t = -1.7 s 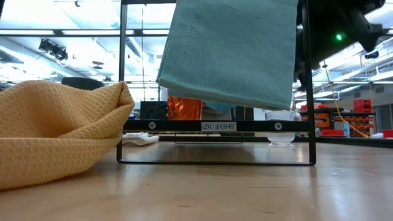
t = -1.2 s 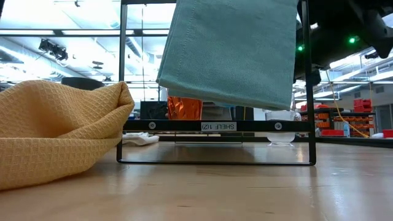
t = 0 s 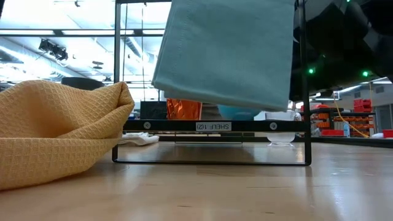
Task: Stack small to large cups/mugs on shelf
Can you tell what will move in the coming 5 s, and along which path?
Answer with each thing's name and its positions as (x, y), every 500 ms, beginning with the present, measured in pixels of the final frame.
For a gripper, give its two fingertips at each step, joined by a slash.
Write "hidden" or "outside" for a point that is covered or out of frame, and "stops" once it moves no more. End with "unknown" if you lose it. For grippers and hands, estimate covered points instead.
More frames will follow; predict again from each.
blue mug: (242, 94) (242, 95) (239, 97) (236, 97) (235, 97) (234, 96) (234, 96) (234, 96) (233, 96) (229, 96) (228, 96)
robot's right gripper: (261, 87)/(261, 87) (259, 92)/(259, 92) (254, 99)/(260, 99) (249, 103)/(254, 103) (248, 95)/(252, 95) (256, 95)/(261, 95) (256, 91)/(260, 91) (256, 79)/(260, 80) (254, 94)/(259, 94) (254, 86)/(258, 88) (265, 68)/(266, 72)

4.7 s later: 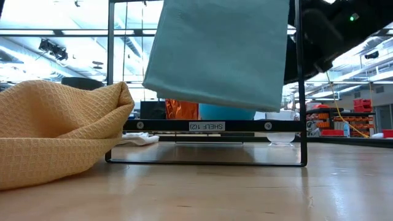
blue mug: (228, 96) (228, 96) (227, 95) (223, 94) (219, 93) (218, 92) (217, 92) (217, 92) (211, 93) (195, 93) (183, 93)
robot's right gripper: (257, 78)/(260, 80) (267, 64)/(267, 68) (255, 59)/(255, 66) (249, 55)/(247, 63) (248, 51)/(246, 61) (243, 53)/(241, 66) (245, 50)/(240, 63) (246, 51)/(237, 65) (236, 65)/(229, 75) (211, 69)/(209, 79) (206, 75)/(209, 83)

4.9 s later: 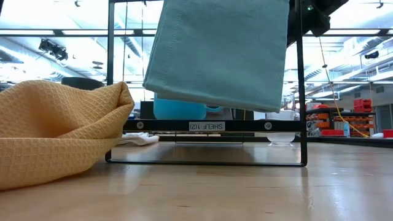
robot's right gripper: (206, 75)/(209, 83) (206, 72)/(208, 81) (203, 69)/(207, 80) (204, 69)/(207, 79) (226, 43)/(226, 54) outside/(283, 4) outside outside/(304, 13) (284, 53)/(289, 59) (276, 76)/(284, 81) (282, 89)/(293, 94)

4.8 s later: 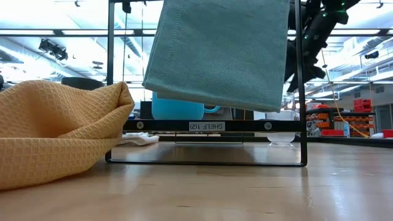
clear glass mug: (281, 109) (281, 109) (281, 109) (280, 108) (278, 108) (274, 101) hidden hidden hidden hidden hidden
clear glass mug: (282, 124) (282, 124) (282, 124) (281, 124) (279, 123) (273, 124) stops
robot's left gripper: outside outside outside outside outside outside outside outside outside (161, 0)/outside (160, 0)/outside
robot's right gripper: (279, 84)/(289, 90) (283, 89)/(293, 95) (280, 96)/(289, 101) (281, 97)/(286, 100) (281, 99)/(283, 100) (282, 97)/(282, 97) (273, 74)/(274, 75) (267, 42)/(267, 43) (257, 6)/(258, 7) outside (210, 5)/(211, 7)

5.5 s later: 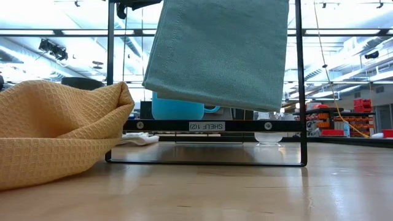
blue mug: (182, 94) (182, 94) (182, 94) (182, 94) (182, 94) (177, 94) (175, 94) stops
clear glass mug: hidden hidden hidden (185, 26) (182, 32) (171, 50) (174, 59) (176, 66) (175, 69) (173, 71) (171, 76)
robot's left gripper: (160, 0)/outside outside outside outside outside outside stops
robot's right gripper: (223, 9)/(224, 11) (218, 19)/(219, 21) (215, 18)/(217, 19) (213, 28)/(214, 28) (211, 26)/(213, 27) (197, 44)/(199, 45) (194, 47)/(196, 48) (205, 53)/(207, 54) (205, 61)/(207, 61) (196, 56)/(199, 58) (192, 54)/(198, 57)

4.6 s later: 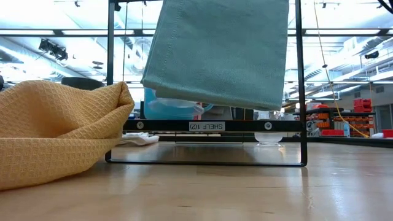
clear glass mug: (172, 71) (171, 76) (168, 79) (166, 80) stops
robot's right gripper: (195, 56)/(199, 58) (190, 52)/(196, 56) (188, 51)/(197, 56) (186, 47)/(196, 53) (182, 44)/(196, 54) (192, 38)/(205, 47) outside outside outside outside outside

